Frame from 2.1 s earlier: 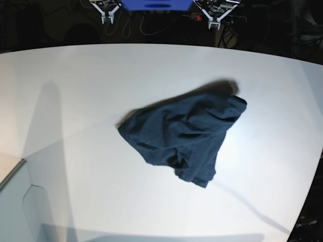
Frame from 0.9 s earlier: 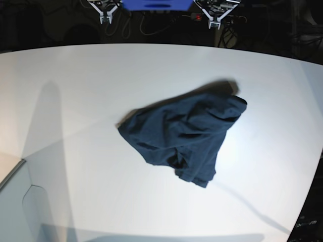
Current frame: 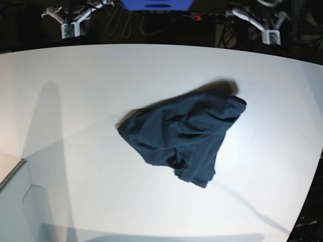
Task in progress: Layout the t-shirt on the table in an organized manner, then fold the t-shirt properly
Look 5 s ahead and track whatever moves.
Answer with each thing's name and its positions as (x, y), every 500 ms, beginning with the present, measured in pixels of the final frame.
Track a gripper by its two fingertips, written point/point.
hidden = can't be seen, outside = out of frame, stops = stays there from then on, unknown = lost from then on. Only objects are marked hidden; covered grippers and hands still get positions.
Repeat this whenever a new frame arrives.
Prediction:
dark blue t-shirt: (185, 133) (185, 133) (185, 133) (201, 126) (215, 116) (217, 115) (218, 115) (200, 117) (168, 119) (141, 114) (135, 111)
robot's left gripper: (250, 33)/(249, 33) (270, 82)/(247, 84) (255, 100)/(234, 105) (247, 108)/(246, 108) (268, 96)/(267, 96) (270, 85)/(269, 86) (269, 85)/(268, 86) (266, 93)/(265, 93) (215, 104)/(212, 103) (185, 159)/(173, 157) (196, 133)/(185, 133)
robot's right gripper: (86, 30)/(85, 30) (85, 57)/(81, 57) (87, 56)/(76, 57) (87, 72)/(76, 73) (152, 107)/(135, 112) (168, 119)/(154, 125) (166, 108)/(159, 111) (143, 129)/(141, 130) (100, 135)/(98, 135) (62, 123)/(60, 123) (61, 114)/(59, 114)

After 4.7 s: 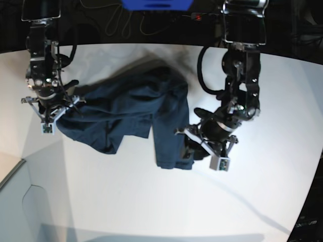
dark blue t-shirt: (135, 111) (135, 111) (137, 110) (160, 107) (170, 103) (171, 102) (171, 102) (171, 108) (166, 121) (168, 123) (177, 115)
robot's left gripper: (192, 157)/(181, 156) (197, 134)/(183, 134) (188, 134)/(188, 134) (269, 108)/(268, 108) (275, 79)/(269, 83) (295, 106)/(283, 117) (280, 106)/(267, 117) (284, 125)/(284, 126) (303, 167)/(302, 168) (297, 115)/(296, 116) (294, 86)/(290, 91)
robot's right gripper: (59, 118)/(57, 118) (61, 113)/(59, 113) (61, 113)/(59, 113) (56, 122)/(54, 122) (58, 123)/(56, 123) (58, 120)/(56, 120) (59, 117)/(57, 117) (59, 118)/(57, 118) (58, 129)/(55, 128) (56, 135)/(54, 134) (57, 132)/(54, 131)

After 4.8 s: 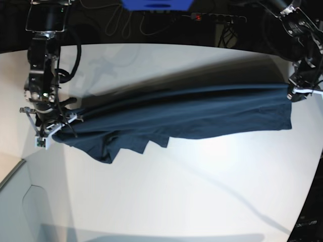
dark blue t-shirt: (176, 117) (179, 112) (182, 108) (184, 106) (184, 106) (185, 109) (186, 112) (186, 112) (187, 114) (189, 122) (187, 148)
robot's left gripper: (295, 98)/(295, 99) (314, 95)/(306, 104) (305, 122)/(298, 132) (294, 128)/(286, 137) (287, 124)/(279, 133) (286, 133)/(286, 133) (298, 144)/(298, 144) (298, 140)/(297, 140) (298, 137)/(298, 138) (313, 149)/(313, 149) outside
robot's right gripper: (57, 132)/(54, 131) (57, 131)/(54, 131) (65, 117)/(51, 115) (61, 123)/(45, 121) (61, 124)/(45, 122) (59, 133)/(43, 130) (97, 153)/(81, 157) (90, 148)/(76, 151) (85, 143)/(83, 144) (72, 163)/(70, 163) (37, 187)/(34, 187)

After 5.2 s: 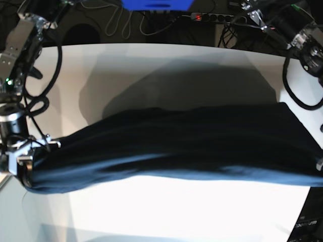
dark blue t-shirt: (179, 146) (177, 143) (171, 151) (166, 160) (160, 169) (160, 169) (160, 169) (166, 166) (169, 164) (171, 164) (180, 158)
robot's left gripper: outside outside (309, 238)/(309, 239) (288, 222)/(276, 234) (288, 174)/(273, 187) (285, 136)/(271, 147) (276, 145)/(264, 155) (275, 143)/(275, 143) (276, 141)/(276, 141) (276, 141)/(275, 141) (303, 126)/(302, 126)
robot's right gripper: (29, 185)/(26, 185) (35, 180)/(32, 180) (55, 236)/(53, 236) (68, 227)/(57, 224) (75, 187)/(58, 185) (129, 125)/(109, 128) (136, 112)/(116, 116) (83, 128)/(67, 127) (87, 142)/(71, 140) (89, 146)/(88, 146) (63, 132)/(62, 133)

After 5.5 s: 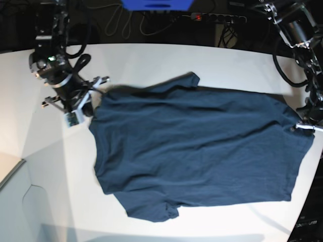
dark blue t-shirt: (196, 147) (196, 147) (196, 147) (196, 146) (197, 141) (197, 141) (196, 147) (195, 153) stops
robot's left gripper: (307, 133)/(307, 133) (308, 129)/(307, 129) (306, 126)/(306, 127) (306, 124)/(306, 124) (315, 113)/(315, 113) (320, 129)/(319, 130) (317, 146)/(316, 146) (318, 146)/(318, 147) (317, 145)/(317, 146) (313, 142)/(313, 142) (314, 140)/(313, 140)
robot's right gripper: (90, 115)/(89, 115) (129, 92)/(109, 98) (120, 103)/(100, 107) (121, 95)/(103, 98) (105, 90)/(103, 90) (113, 130)/(111, 131) (122, 156)/(120, 157) (125, 151)/(107, 159) (152, 101)/(136, 107) (169, 106)/(153, 114) (161, 108)/(160, 109)

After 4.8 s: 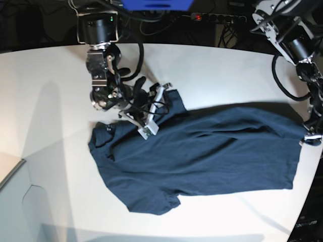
dark blue t-shirt: (194, 154) (193, 148) (193, 134) (194, 129) (194, 130) (194, 131) (194, 131) (191, 133) (188, 135) (186, 137) (186, 138)
robot's left gripper: (313, 140)/(313, 141) (315, 140)/(314, 141) (322, 129)/(322, 130) (320, 110)/(316, 116) outside/(321, 116) outside (314, 91)/(310, 98) (306, 99)/(306, 99) (293, 143)/(292, 143) (279, 153)/(269, 160) (290, 135)/(281, 143)
robot's right gripper: (169, 105)/(159, 111) (148, 98)/(147, 99) (174, 53)/(173, 54) (165, 52)/(164, 53) (158, 64)/(157, 65) (161, 67)/(160, 67) (160, 65)/(159, 66) (160, 66)/(159, 66) (157, 72)/(156, 73) (155, 77)/(154, 78) (155, 82)/(154, 83)

